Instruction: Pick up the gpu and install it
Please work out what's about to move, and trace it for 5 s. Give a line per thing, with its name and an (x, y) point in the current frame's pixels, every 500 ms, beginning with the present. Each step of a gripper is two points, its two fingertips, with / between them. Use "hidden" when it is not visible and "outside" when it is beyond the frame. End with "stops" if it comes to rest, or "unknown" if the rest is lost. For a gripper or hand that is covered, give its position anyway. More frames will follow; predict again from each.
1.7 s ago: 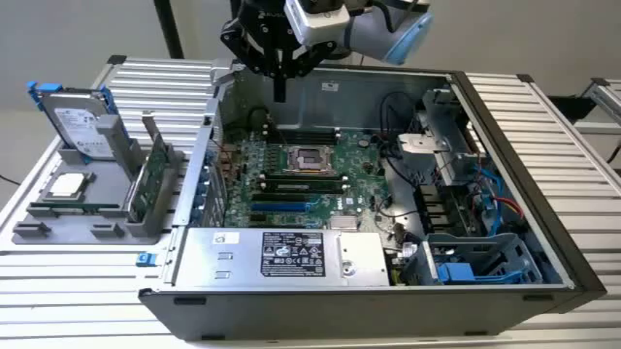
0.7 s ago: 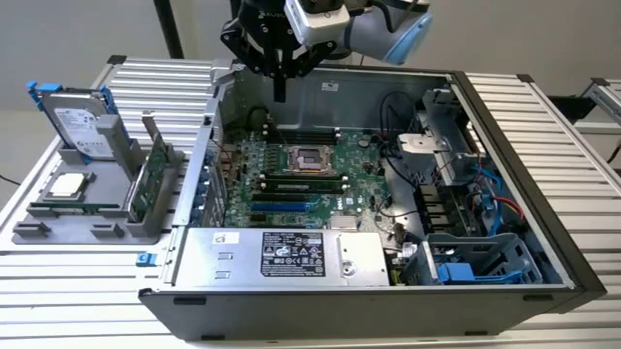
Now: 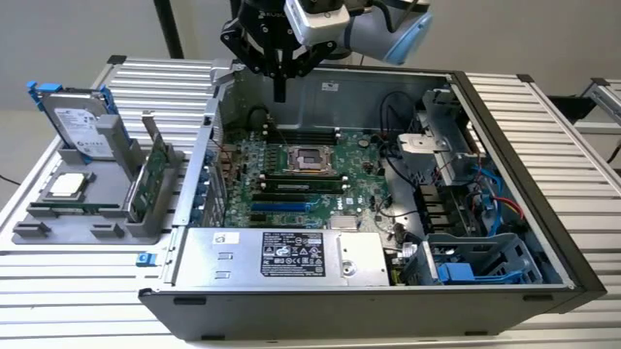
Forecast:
gripper: (280, 99)/(280, 99) (280, 99)/(280, 99) (277, 99)/(277, 99) (274, 99)/(274, 99) (271, 99)/(271, 99) (269, 99)/(269, 99) (266, 99)/(266, 99) (264, 98)/(264, 98) (261, 98)/(261, 98) (258, 98)/(258, 98) (256, 98)/(256, 98)

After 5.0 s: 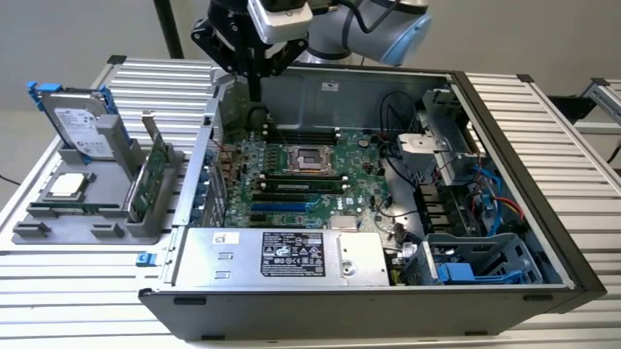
gripper: (256, 98)/(256, 98) (252, 98)/(252, 98) (248, 98)/(248, 98) (245, 98)/(245, 98) (241, 98)/(241, 98) (238, 98)/(238, 98) (233, 98)/(233, 98) (230, 98)/(230, 98) (226, 98)/(226, 98) (223, 98)/(223, 98) (220, 97)/(220, 97)

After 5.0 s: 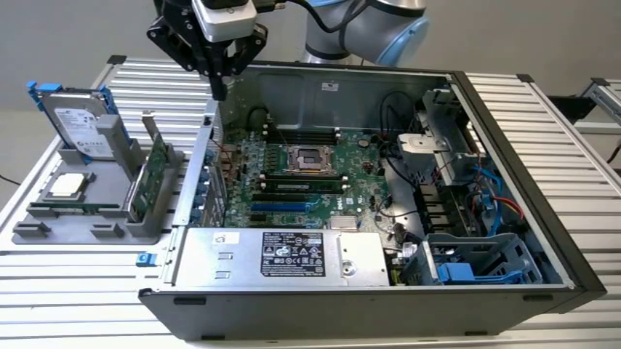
gripper: (220, 97)/(220, 97) (218, 97)/(218, 97) (216, 97)/(216, 97) (214, 97)/(214, 97) (212, 97)/(212, 97) (210, 97)/(210, 97) (208, 97)/(208, 97) (205, 97)/(205, 97) (200, 97)/(200, 97) (194, 97)/(194, 97) (187, 97)/(187, 97)

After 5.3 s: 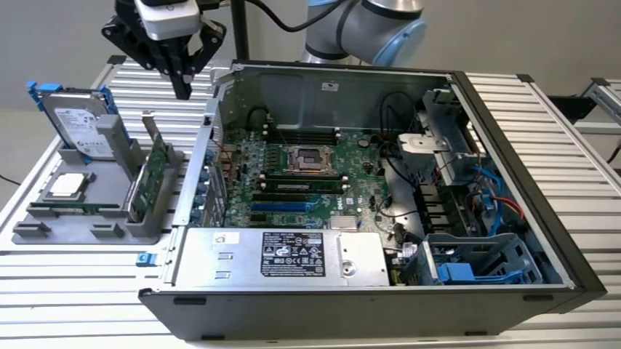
gripper: (183, 97)/(183, 97) (178, 96)/(178, 96) (173, 96)/(173, 96) (170, 96)/(170, 96) (167, 96)/(167, 96) (165, 96)/(165, 96) (162, 96)/(162, 96) (160, 96)/(160, 96) (157, 96)/(157, 96) (155, 96)/(155, 96) (152, 96)/(152, 96)

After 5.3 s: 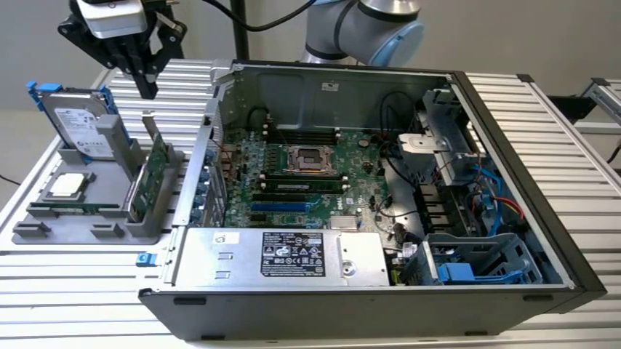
gripper: (149, 96)/(149, 96) (143, 96)/(143, 96) (138, 96)/(138, 96) (132, 96)/(132, 96) (127, 95)/(127, 95) (121, 95)/(121, 95) (117, 95)/(117, 95) (112, 95)/(112, 95) (107, 95)/(107, 95) (103, 95)/(103, 95) (102, 95)/(102, 95)

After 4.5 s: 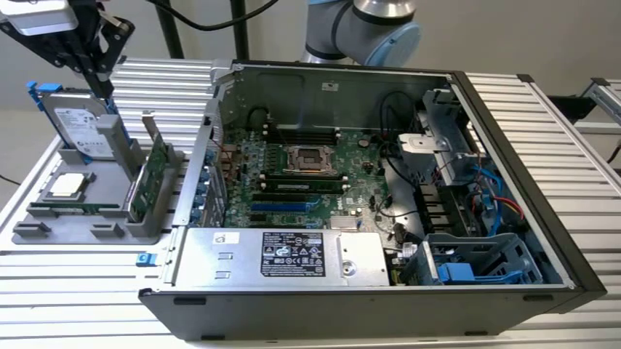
gripper: (103, 95)/(103, 95) (102, 95)/(102, 95) (102, 95)/(102, 95) (102, 95)/(102, 95) (133, 89)/(61, 84) (133, 89)/(61, 84) (134, 89)/(62, 84) (136, 90)/(64, 85) stops

